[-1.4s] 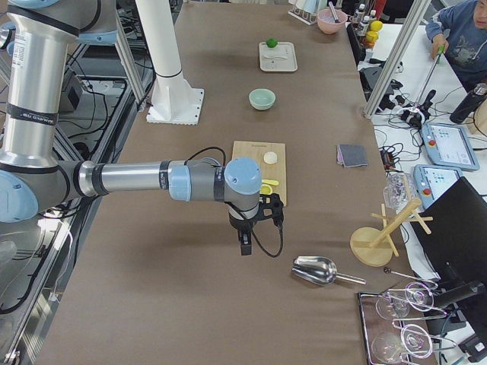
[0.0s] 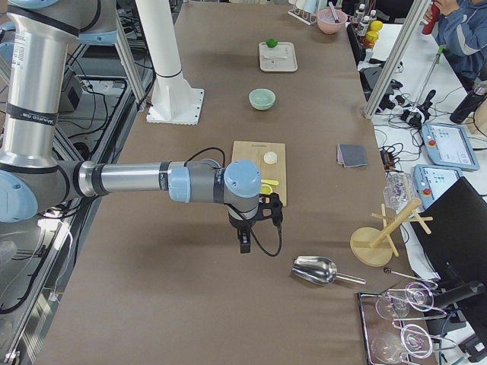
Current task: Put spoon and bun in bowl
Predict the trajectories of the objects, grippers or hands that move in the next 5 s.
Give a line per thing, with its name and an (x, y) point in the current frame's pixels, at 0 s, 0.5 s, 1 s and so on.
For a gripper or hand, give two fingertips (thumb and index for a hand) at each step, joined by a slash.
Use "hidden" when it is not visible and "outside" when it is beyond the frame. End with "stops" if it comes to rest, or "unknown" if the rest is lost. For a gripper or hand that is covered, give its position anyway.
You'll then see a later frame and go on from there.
white bun: (270, 157) (270, 157) (270, 157) (270, 157) hidden hidden hidden (270, 157) (273, 152) (277, 147) (275, 135)
red bottle: (431, 19) (432, 22) (433, 25) (435, 21) (438, 8) hidden hidden hidden hidden hidden (436, 13)
hand on the left: (428, 16)/(425, 21) (431, 17)/(427, 23) (434, 18)/(428, 24) (435, 19)/(429, 25) outside outside outside outside outside outside (438, 6)/(433, 9)
hand on the right: (437, 7)/(434, 2) (440, 8)/(437, 3) (444, 9)/(440, 4) (447, 15)/(442, 12) (450, 26)/(444, 27) (453, 31)/(446, 35) (456, 32)/(448, 36) (459, 33)/(450, 36) (458, 36)/(450, 40) (458, 40)/(449, 43) (459, 43)/(450, 47)
robot's left gripper: outside outside outside outside (280, 6)/(276, 11) (287, 24)/(284, 30) (289, 41)/(287, 48) stops
robot's right gripper: (242, 221)/(244, 247) (239, 212)/(241, 238) (241, 209)/(245, 235) (243, 206)/(247, 232) (251, 185)/(255, 209) (263, 154)/(265, 174) (261, 144)/(263, 160) (263, 148)/(265, 162) (268, 152)/(269, 162) (274, 149)/(274, 153) (269, 118)/(269, 121)

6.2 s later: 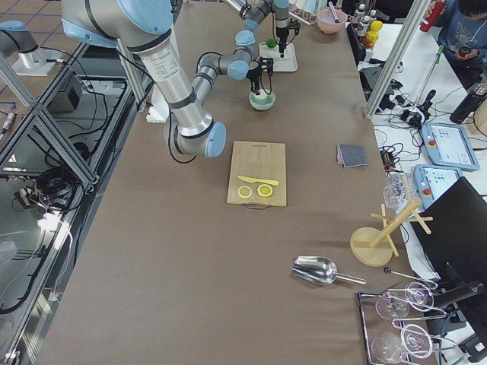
white spoon: (275, 57) (275, 57) (275, 57) (276, 62) hidden hidden hidden hidden (267, 96) stops
red bottle: (431, 16) (433, 15) (436, 14) (440, 12) (448, 8) (456, 5) hidden hidden hidden hidden hidden
hand on the left: (434, 9)/(428, 14) (436, 7)/(430, 12) (438, 6)/(432, 10) (441, 4)/(436, 9) (446, 3)/(441, 8) (452, 2)/(446, 7) outside outside outside outside outside
hand on the right: (465, 51)/(456, 55) (465, 51)/(455, 55) (464, 51)/(455, 55) (463, 48)/(453, 52) (463, 46)/(454, 49) (466, 45)/(456, 48) (466, 45)/(457, 48) (466, 45)/(457, 48) (466, 44)/(457, 47) (467, 42)/(458, 46) (462, 31)/(454, 36)
robot's left gripper: (285, 47)/(282, 55) (282, 50)/(280, 58) (279, 55)/(279, 57) (281, 59)/(281, 60) (280, 77)/(280, 78) (275, 90)/(276, 92) (278, 74)/(278, 80) (288, 35)/(285, 41) outside/(284, 7) outside outside
robot's right gripper: (258, 92)/(257, 94) (261, 83)/(260, 95) (263, 82)/(262, 96) (263, 90)/(261, 104) (265, 112)/(265, 128) (267, 127)/(269, 143) (269, 133)/(271, 150) (272, 160)/(277, 179) (277, 201)/(285, 223) (276, 226)/(283, 251) (276, 229)/(283, 255)

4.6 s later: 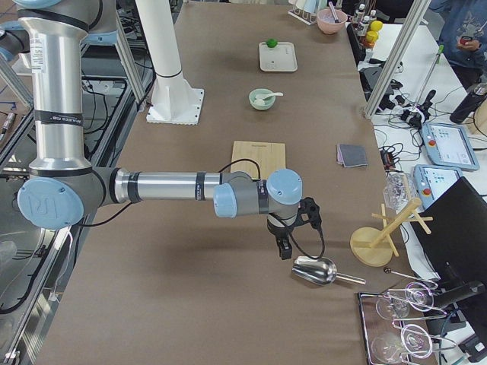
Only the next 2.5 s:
red bottle: hidden hidden (439, 28) (425, 23) (406, 15) (387, 8)
hand on the left: outside outside (443, 19)/(435, 30) (430, 15)/(423, 24) (412, 9)/(406, 16) (395, 3)/(389, 9)
hand on the right: (467, 42)/(458, 45) (460, 28)/(453, 33) (453, 15)/(448, 21) (455, 25)/(450, 31) (459, 42)/(453, 49) (464, 60)/(457, 66)
robot's right gripper: (275, 228)/(283, 253) (277, 229)/(284, 255) (277, 228)/(283, 254) (276, 229)/(283, 254) (276, 231)/(282, 257) (271, 236)/(277, 263)

